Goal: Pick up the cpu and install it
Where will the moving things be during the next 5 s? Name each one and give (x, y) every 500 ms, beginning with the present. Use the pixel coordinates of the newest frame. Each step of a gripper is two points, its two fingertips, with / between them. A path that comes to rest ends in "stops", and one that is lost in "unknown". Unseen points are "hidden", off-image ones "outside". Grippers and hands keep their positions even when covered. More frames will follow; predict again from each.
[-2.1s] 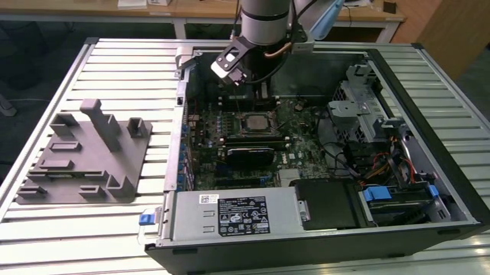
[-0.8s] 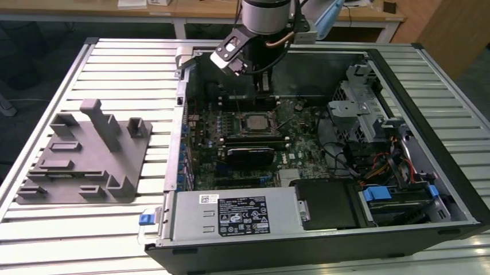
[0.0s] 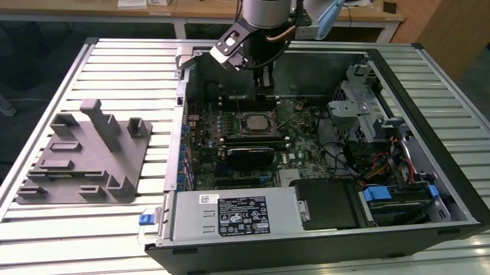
gripper: (260, 100)/(260, 100) (260, 99)/(260, 99) (260, 99)/(260, 99) (265, 99)/(265, 99) (269, 99)/(269, 99) (275, 99)/(275, 99) (281, 99)/(281, 99) (286, 99)/(286, 99) (291, 99)/(291, 99) (295, 99)/(295, 99) (297, 99)/(297, 99)

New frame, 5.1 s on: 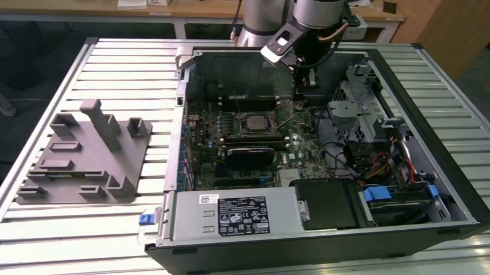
gripper: (297, 99)/(297, 99) (297, 100)/(297, 99) (297, 101)/(296, 101) (298, 103)/(298, 103) (299, 104)/(299, 104) (299, 106)/(299, 106) (299, 108)/(298, 108) (298, 109)/(298, 108) (298, 109)/(298, 109) (294, 109)/(294, 109) (288, 109)/(288, 109)

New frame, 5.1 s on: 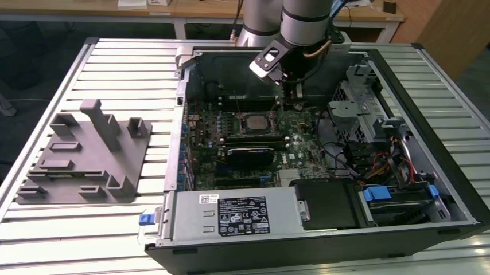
metal CPU socket lever: (279, 121) (278, 121) (277, 121) (277, 121) (276, 121) (274, 121) (271, 121) stops
gripper: (287, 109)/(287, 109) (287, 109)/(287, 109) (283, 109)/(283, 109) (282, 109)/(282, 109) (281, 109)/(281, 109) (281, 109)/(281, 109) (276, 109)/(276, 109) (276, 109)/(276, 109) (276, 110)/(276, 109) (273, 111)/(273, 111) (271, 111)/(271, 111)

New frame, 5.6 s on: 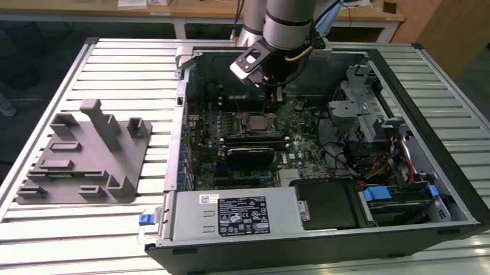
gripper: (268, 112)/(268, 112) (267, 112)/(267, 112) (267, 112)/(267, 112) (264, 112)/(264, 112) (261, 114)/(261, 113) stops

